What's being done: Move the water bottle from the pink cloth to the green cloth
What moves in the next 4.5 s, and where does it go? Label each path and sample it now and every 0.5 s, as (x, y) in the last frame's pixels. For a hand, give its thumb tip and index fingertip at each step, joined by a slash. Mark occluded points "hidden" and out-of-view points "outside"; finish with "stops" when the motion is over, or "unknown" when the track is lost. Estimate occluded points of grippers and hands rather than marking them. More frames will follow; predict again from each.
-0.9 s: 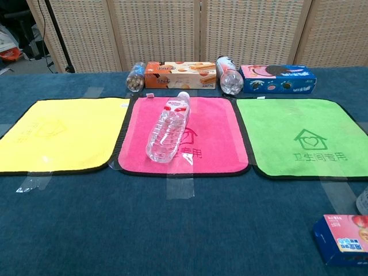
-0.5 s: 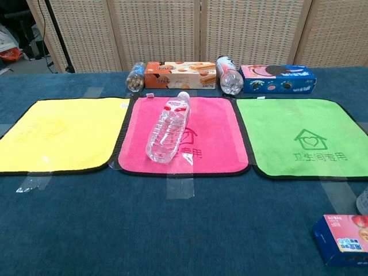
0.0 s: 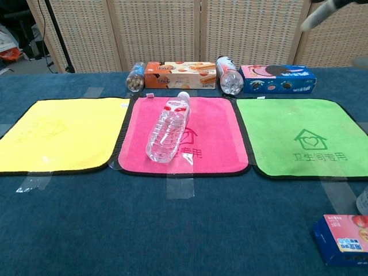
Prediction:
clear water bottle with red and white label: (169, 128) (169, 128) (171, 128) (179, 130) (200, 129) (242, 123) (276, 116) (288, 114) stops
silver five-fingered robot hand: (354, 62)/(303, 28) (216, 63)/(189, 89) (149, 92)/(143, 114) (163, 110)/(159, 126) (190, 122)/(187, 135) (238, 121)/(234, 131) (280, 115)/(275, 124) (293, 103)/(285, 115) outside outside

